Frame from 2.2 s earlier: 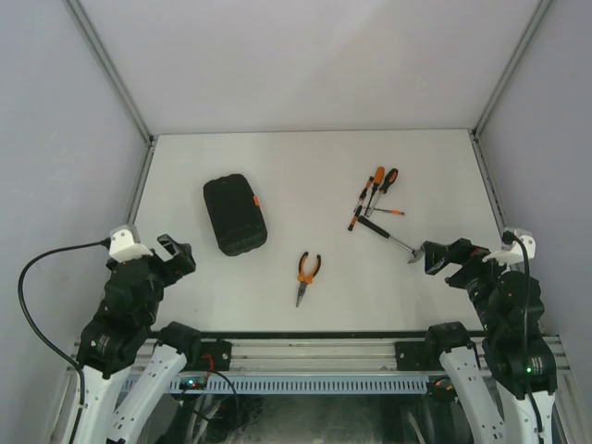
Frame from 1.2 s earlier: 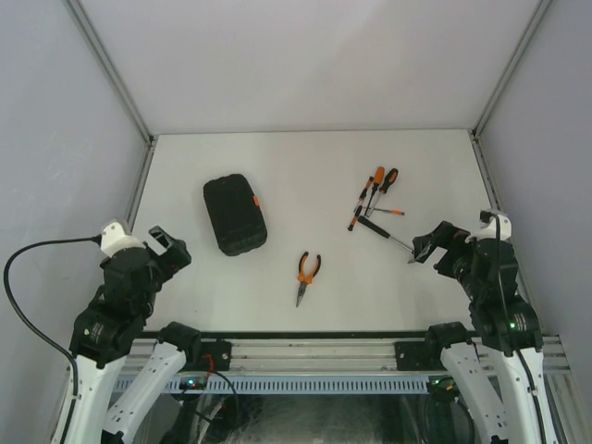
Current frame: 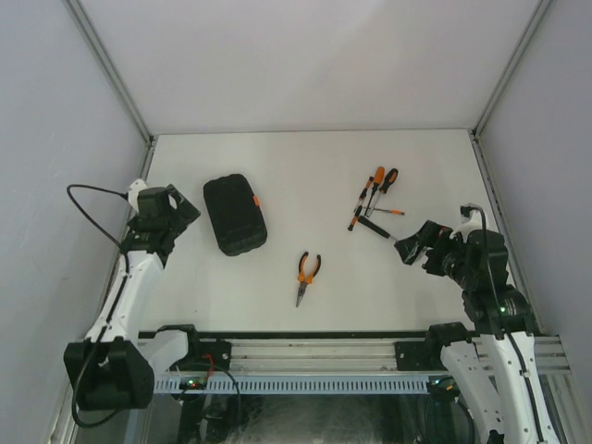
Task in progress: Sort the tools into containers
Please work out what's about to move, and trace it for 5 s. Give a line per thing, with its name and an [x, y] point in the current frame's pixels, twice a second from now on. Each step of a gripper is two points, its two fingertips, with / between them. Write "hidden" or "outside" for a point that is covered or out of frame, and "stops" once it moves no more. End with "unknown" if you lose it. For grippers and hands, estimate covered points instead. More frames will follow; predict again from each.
black tool case with orange latch: [235, 215] [235, 215] [235, 215] [235, 215] [242, 215] [267, 217] [285, 223] stops
robot's left gripper: [167, 232]/[190, 211] [176, 224]/[199, 205] [185, 211]/[207, 194] [203, 208]/[221, 193] [214, 206]/[231, 193] [243, 206]/[257, 198] [266, 207]/[284, 204] [262, 212]/[281, 208] [266, 222]/[283, 217] stops
robot's right gripper: [398, 243]/[426, 251] [388, 248]/[414, 253] [385, 250]/[410, 254] [383, 251]/[407, 255] [383, 253]/[408, 257] [384, 255]/[408, 259] [382, 257]/[405, 262] [363, 240]/[385, 247] [346, 226]/[366, 236] [323, 216]/[337, 224] [315, 213]/[326, 218]

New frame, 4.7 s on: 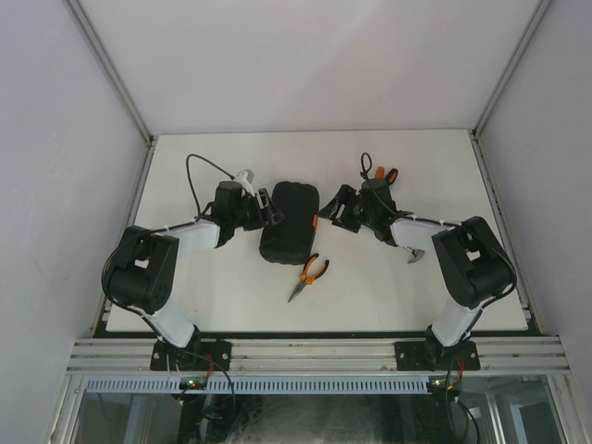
black tool case with orange latch: [290, 223] [290, 223] [290, 222] [290, 221] [290, 221] [286, 219] stops
robot's left gripper: [268, 221]/[283, 217] [268, 221]/[283, 217] [268, 221]/[283, 216] [268, 220]/[283, 215] [268, 219]/[283, 215] [267, 219]/[282, 215] [257, 216]/[271, 211] stops
robot's right gripper: [319, 214]/[332, 221] [317, 214]/[326, 219] [315, 215]/[324, 220] [316, 214]/[324, 217] [324, 215]/[333, 217] [325, 215]/[341, 219] [309, 209]/[328, 218] [301, 211]/[316, 223] [295, 207]/[307, 220] [295, 210]/[305, 220] [299, 209]/[308, 216]

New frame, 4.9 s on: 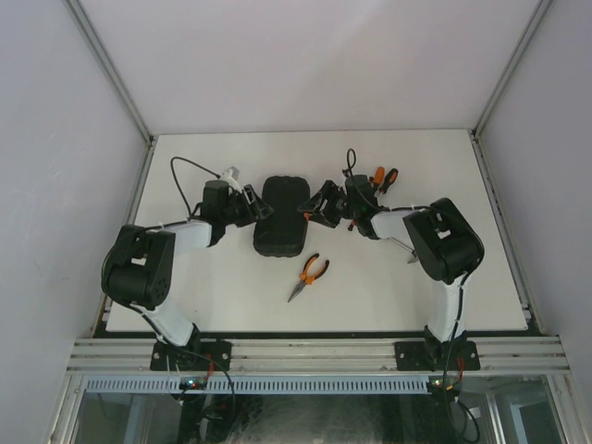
black tool case with orange latch: [282, 216] [282, 216] [285, 214] [294, 217] [306, 221] [322, 222] stops
robot's left gripper: [261, 216]/[273, 212] [262, 215]/[272, 211] [261, 217]/[272, 212] [258, 219]/[271, 214] [263, 238]/[275, 232] [260, 240]/[274, 235] [259, 223]/[280, 217] [279, 220]/[302, 218] [285, 226]/[305, 225] [291, 225]/[306, 224] [291, 226]/[305, 225]
robot's right gripper: [298, 208]/[307, 216] [300, 207]/[308, 213] [299, 203]/[307, 209] [290, 197]/[298, 201] [279, 197]/[287, 201] [303, 192]/[314, 196] [342, 221]/[361, 230] [345, 229]/[361, 244] [338, 228]/[350, 246] [328, 229]/[335, 248] [324, 229]/[329, 243]

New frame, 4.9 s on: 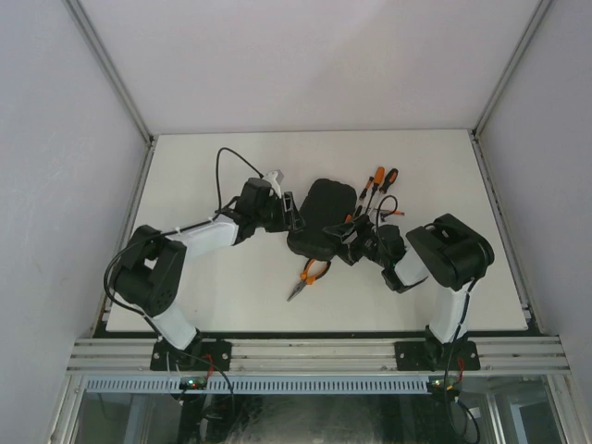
black tool case with orange latch: [321, 220] [314, 215] [307, 213] [302, 214] [299, 215] [303, 219] [308, 227] [315, 236] stops
robot's left gripper: [291, 226]/[305, 225] [271, 213]/[293, 211] [241, 215]/[266, 210] [226, 219]/[254, 215] [215, 202]/[244, 206] [239, 199]/[262, 218] [265, 207]/[276, 237] [284, 212]/[288, 243] [292, 211]/[293, 241] [293, 218]/[293, 245] [293, 222]/[294, 242]
robot's right gripper: [324, 229]/[329, 244] [319, 211]/[329, 220] [309, 206]/[327, 207] [302, 220]/[319, 207] [307, 224]/[316, 205] [317, 230]/[322, 210] [326, 238]/[327, 217] [335, 248]/[336, 227] stops

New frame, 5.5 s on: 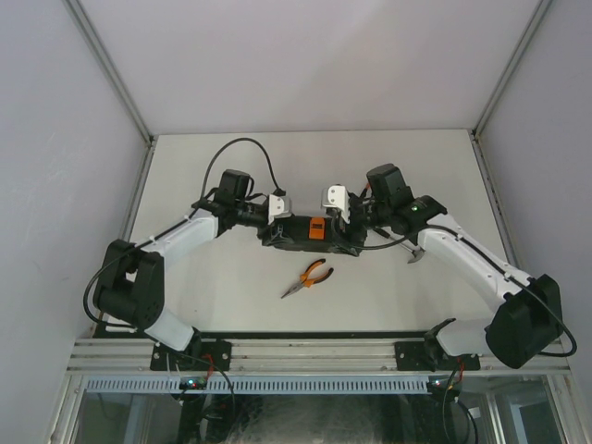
robot's right gripper: [328, 248]/[330, 217] [315, 238]/[318, 208] [309, 236]/[312, 211] [309, 238]/[311, 219] [309, 238]/[311, 217] [312, 236]/[314, 211] [305, 235]/[306, 212] [307, 234]/[307, 211] [308, 230]/[309, 213] stops

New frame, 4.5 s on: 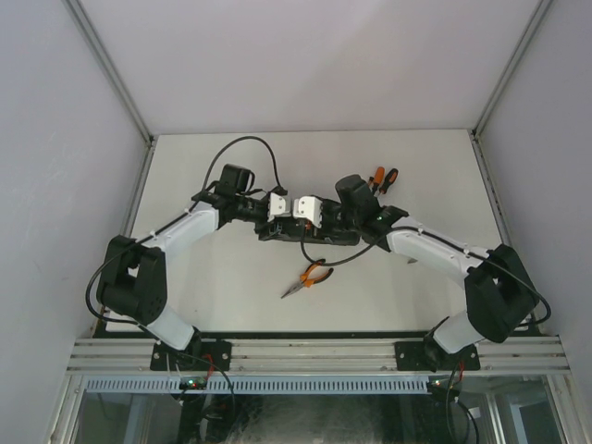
robot's right gripper: [308, 232]/[309, 215] [307, 228]/[308, 214] [310, 233]/[310, 224] [313, 239]/[316, 207] [311, 242]/[313, 209] [311, 236]/[312, 207] [311, 228]/[314, 200] [315, 222]/[320, 195] [312, 234]/[314, 203] stops

